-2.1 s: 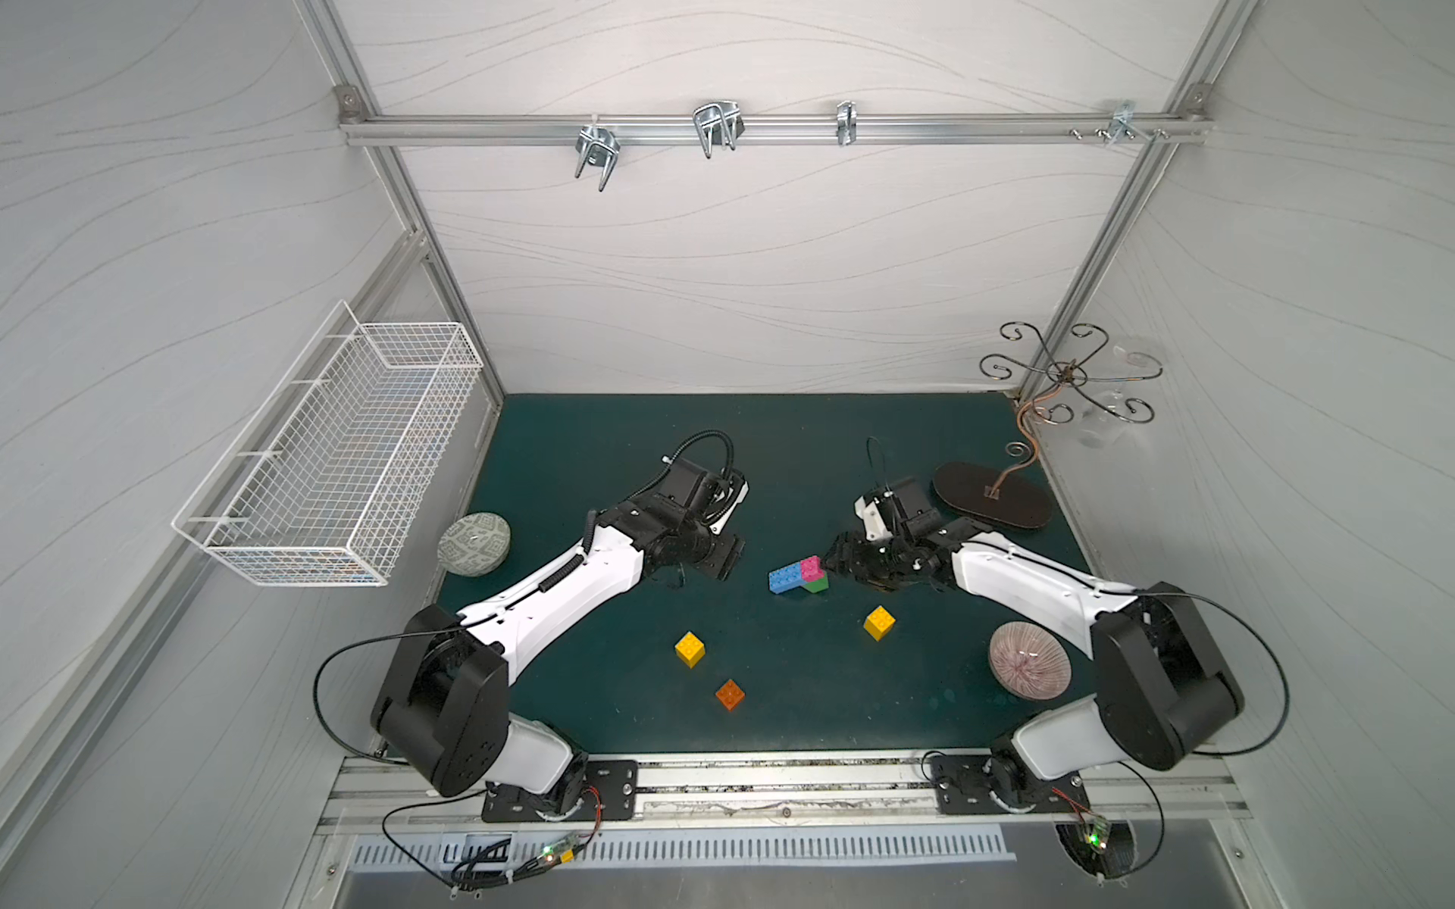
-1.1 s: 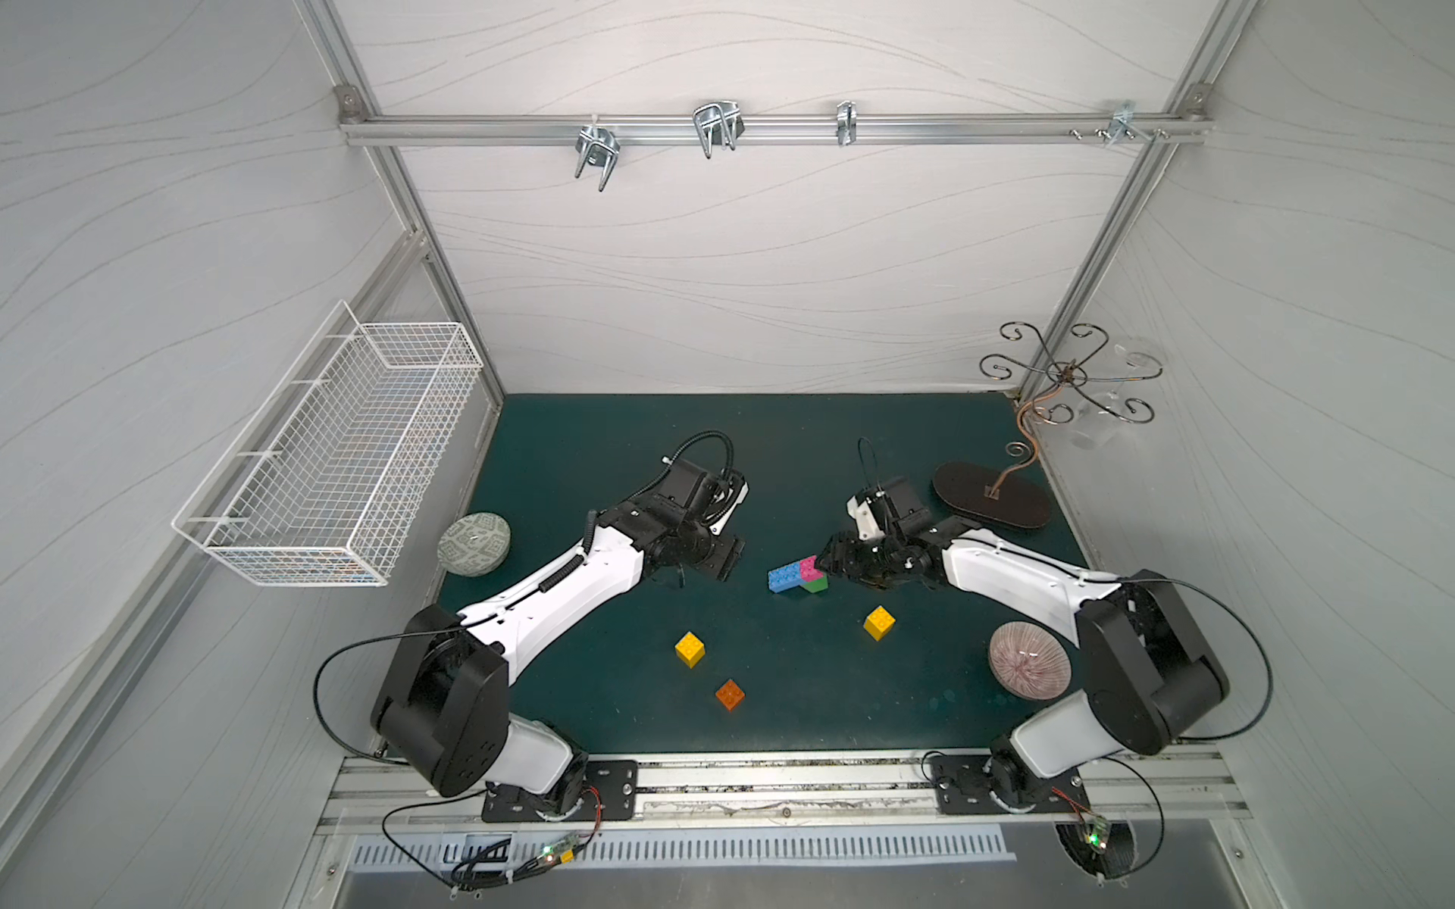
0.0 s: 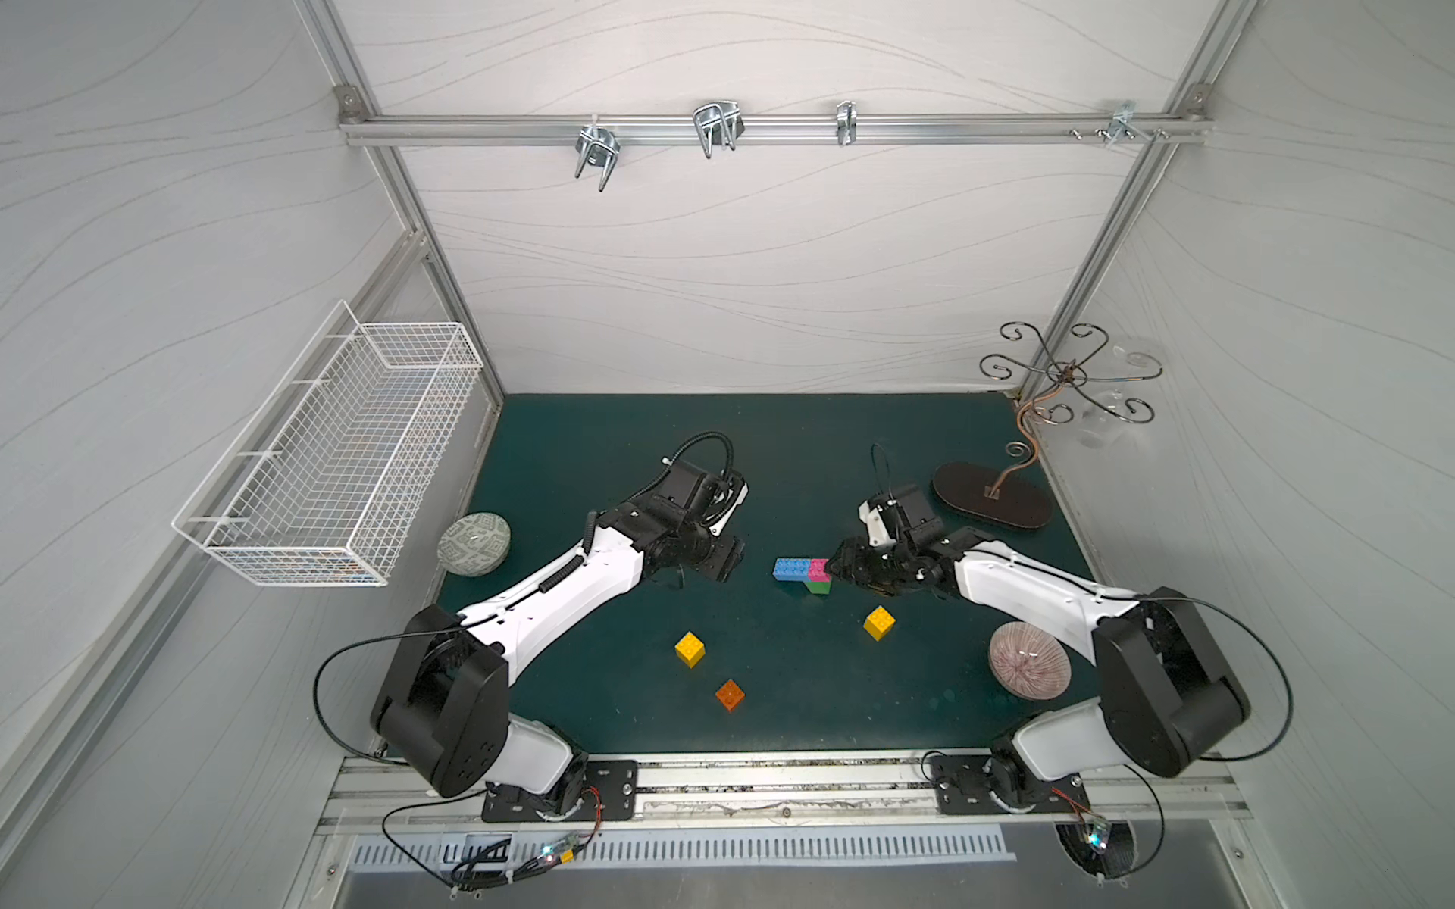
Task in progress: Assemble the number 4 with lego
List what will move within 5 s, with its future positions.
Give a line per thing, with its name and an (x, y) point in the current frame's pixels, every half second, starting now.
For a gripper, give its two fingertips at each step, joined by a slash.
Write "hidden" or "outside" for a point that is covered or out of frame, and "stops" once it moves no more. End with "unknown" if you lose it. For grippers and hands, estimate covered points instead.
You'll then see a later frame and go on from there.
yellow lego brick: (878, 623) (878, 623) (878, 623) (878, 623) (877, 623) (876, 625) (873, 618) (870, 608) (852, 585) (832, 564) (832, 564)
left gripper: (723, 579)/(741, 548) (725, 579)/(743, 548) (725, 579)/(743, 548) (724, 581)/(743, 549) (721, 587)/(741, 553) (721, 588)/(741, 554) (716, 593)/(735, 558) (709, 598)/(728, 562) stops
right gripper: (827, 561)/(832, 577) (837, 565)/(840, 583) (850, 567)/(852, 586) (858, 573)/(868, 591) (860, 603)/(885, 611) (861, 621)/(888, 619) (859, 616)/(888, 614) (856, 604)/(887, 606) (839, 579)/(869, 584) (818, 554)/(848, 564) (818, 554)/(848, 564)

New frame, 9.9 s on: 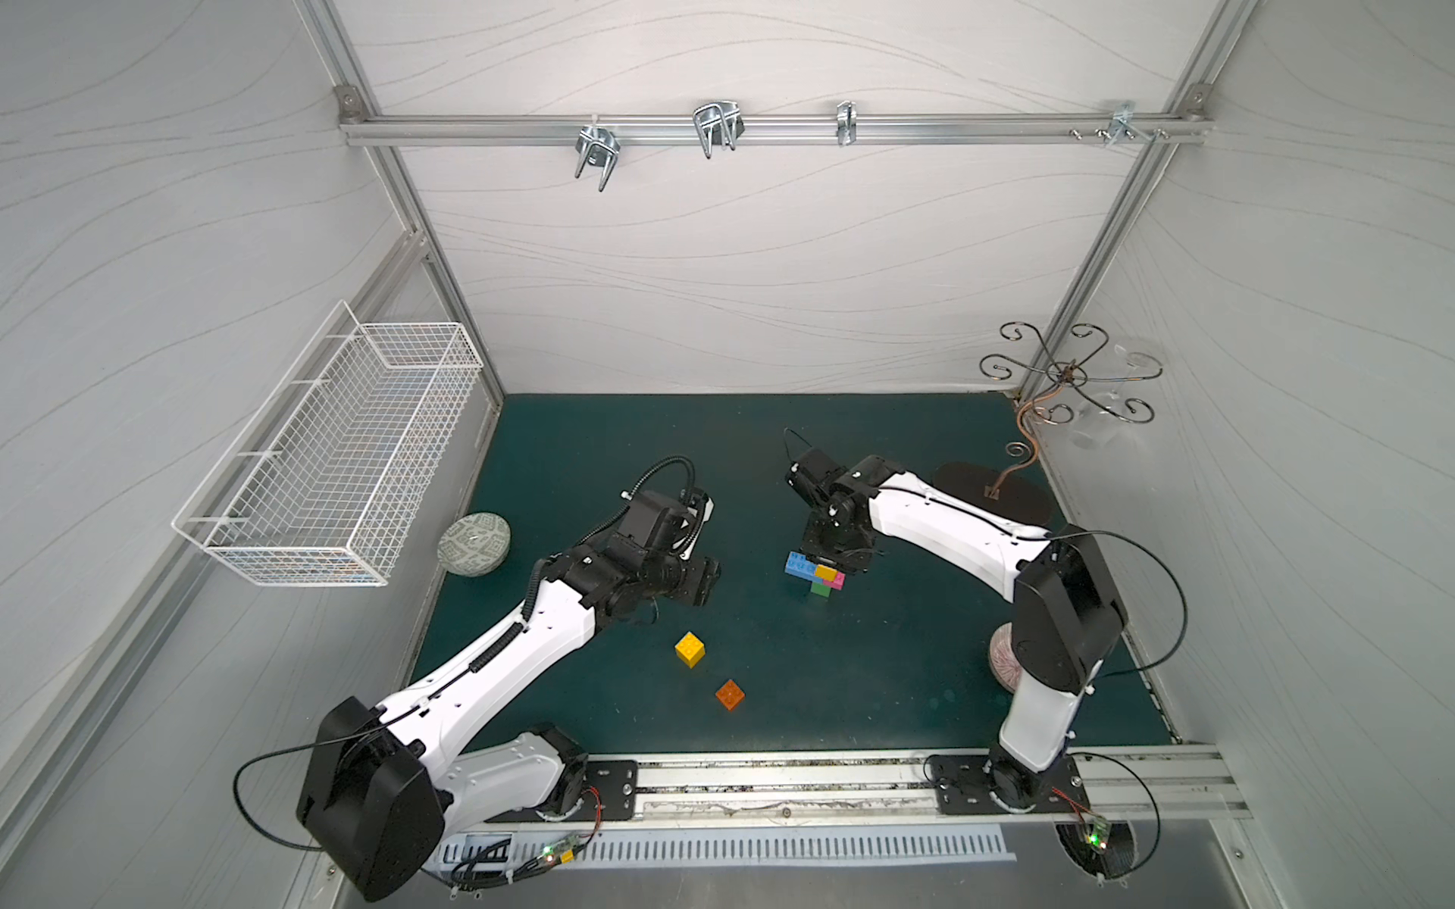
left gripper: (702, 604)/(718, 568) (702, 604)/(718, 568) (702, 604)/(718, 568) (702, 604)/(718, 568) (701, 604)/(717, 566) (700, 604)/(716, 566) (700, 604)/(716, 566) (698, 604)/(714, 566) (673, 606)/(684, 566) (656, 599)/(663, 562) (642, 590)/(646, 559)
right gripper: (814, 559)/(843, 568) (812, 559)/(843, 566) (812, 561)/(841, 564) (812, 561)/(841, 561) (812, 561)/(841, 561) (809, 561)/(843, 561) (803, 570)/(852, 570) (803, 552)/(852, 552) (784, 637)/(818, 633) (748, 681)/(781, 669) (716, 706)/(749, 689)

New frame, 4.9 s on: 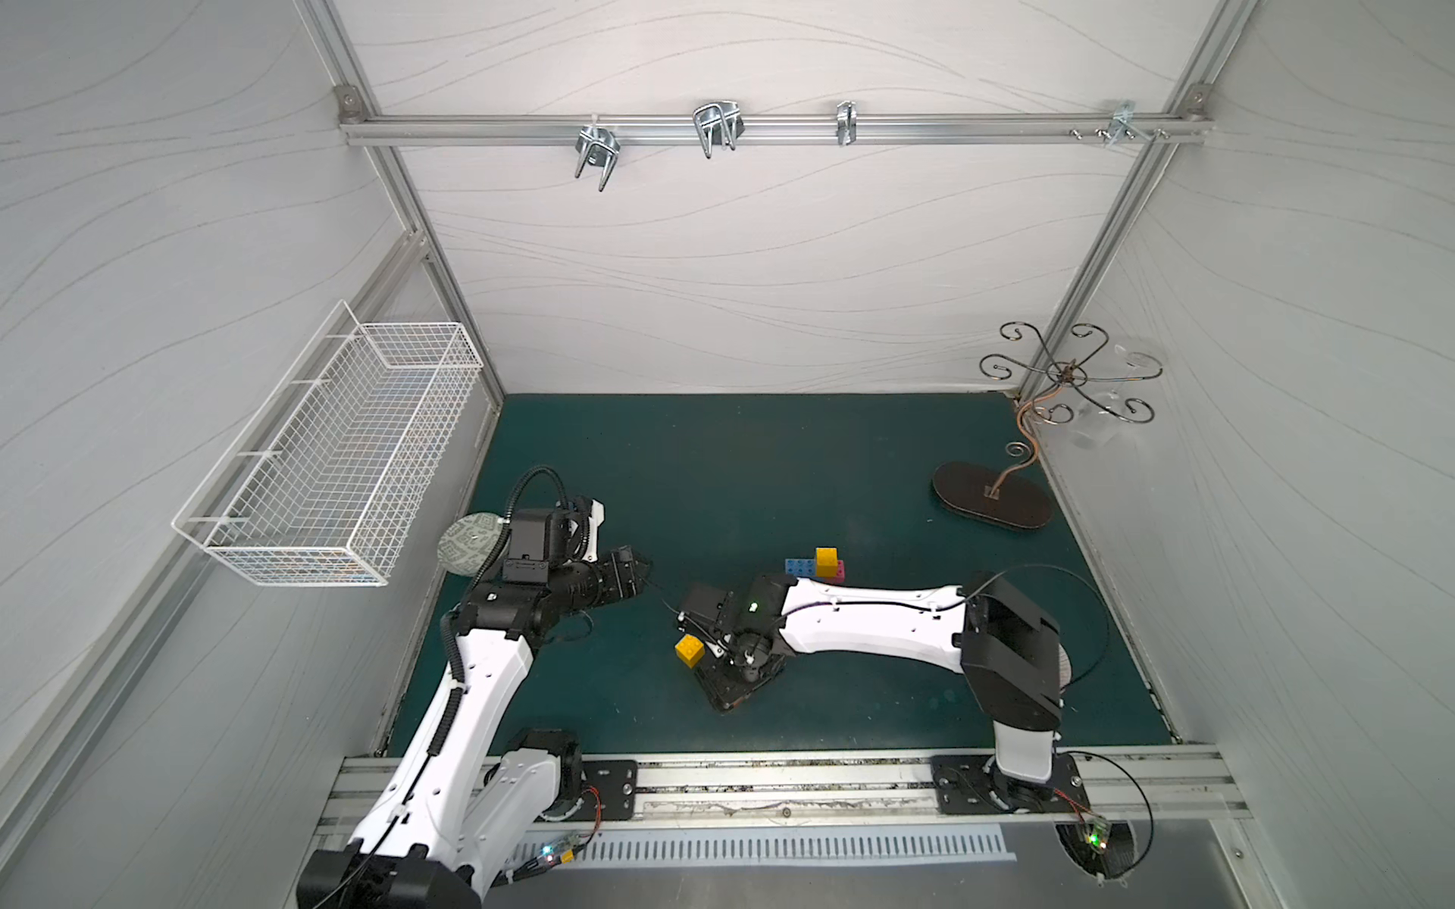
orange lego brick: hidden (730, 698) (730, 698) (733, 696) (768, 644) (805, 571) (819, 554) stops
left gripper: (643, 591)/(648, 559) (634, 589)/(639, 559) (634, 589)/(639, 559) (634, 589)/(639, 559) (653, 595)/(661, 564) (678, 594)/(690, 562) stops
right gripper: (716, 707)/(750, 689) (714, 704)/(746, 689) (716, 707)/(743, 689) (719, 705)/(747, 687) (755, 650)/(784, 637) (790, 570)/(821, 564) (803, 551)/(835, 547) (808, 549)/(839, 546) stops

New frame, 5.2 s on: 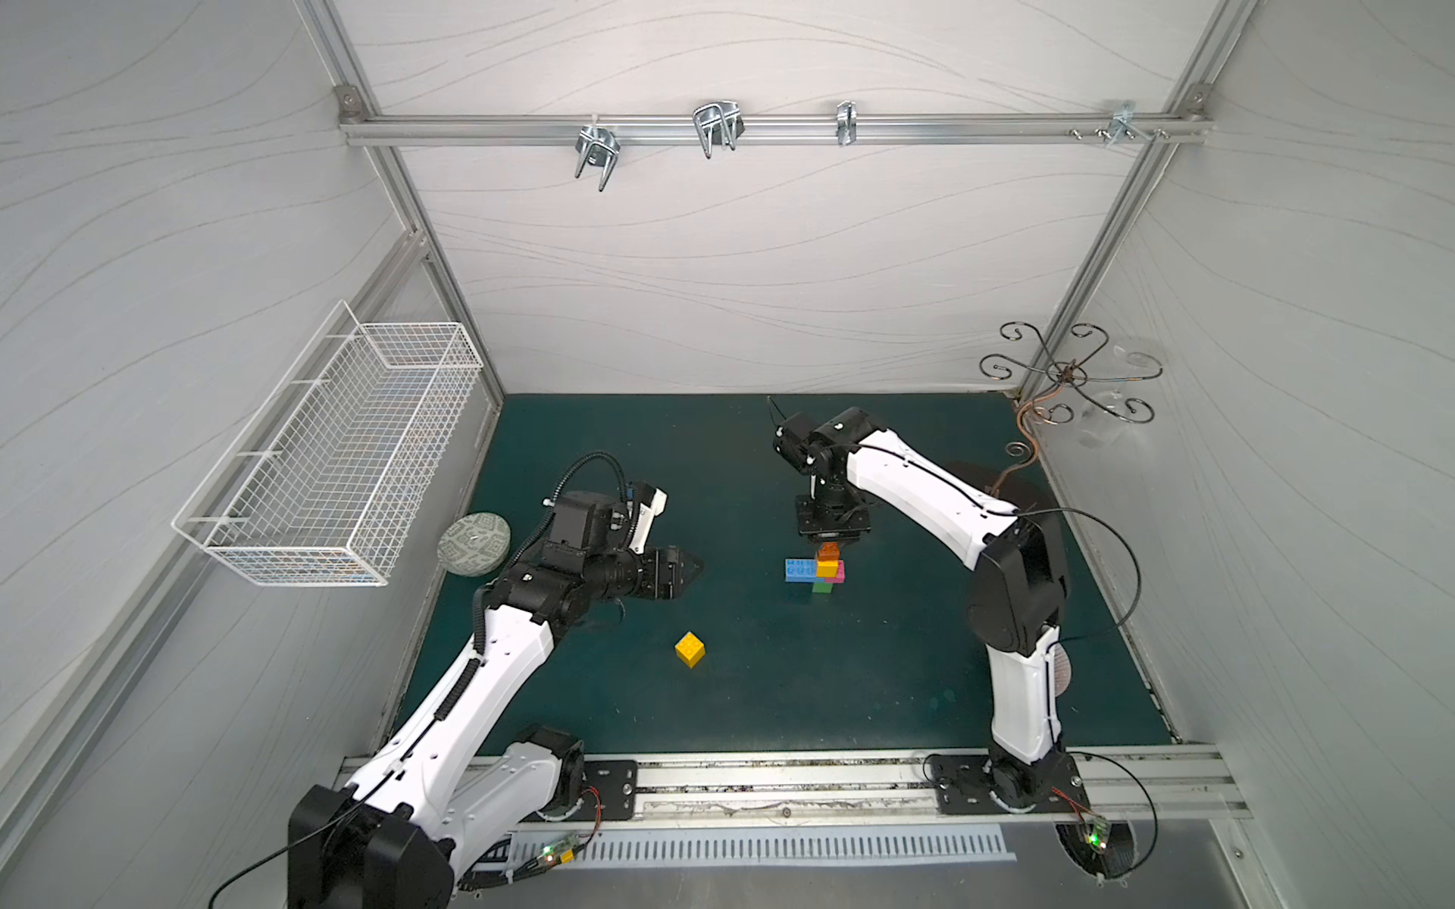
left gripper: (684, 593)/(698, 561) (684, 593)/(698, 561) (684, 593)/(698, 561) (682, 593)/(696, 561) (682, 593)/(696, 561) (682, 593)/(696, 561) (684, 600)/(698, 568) (691, 634)/(707, 600) (693, 659)/(716, 632) (696, 666)/(723, 643) (706, 674)/(732, 660)

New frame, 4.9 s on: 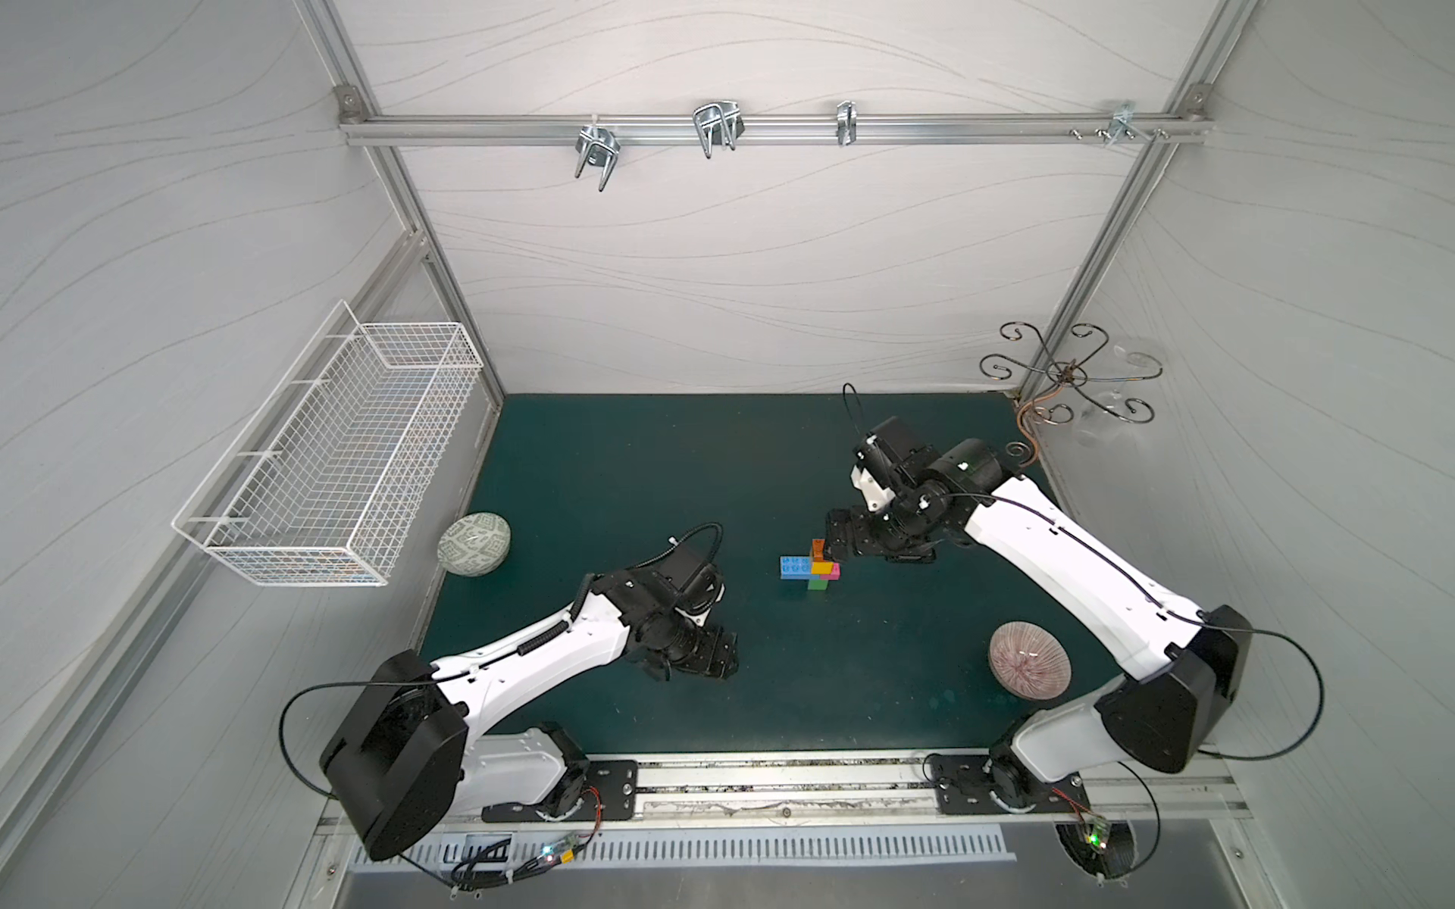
yellow lego brick: hidden (700, 659) (705, 659) (707, 659) (707, 659) hidden (774, 550) (779, 551) stops
left gripper: (712, 677)/(734, 659) (684, 664)/(721, 666) (689, 659)/(721, 664) (691, 657)/(723, 664) (696, 641)/(728, 649) (722, 581)/(754, 581) (758, 550)/(790, 550) (763, 549)/(795, 549) stops

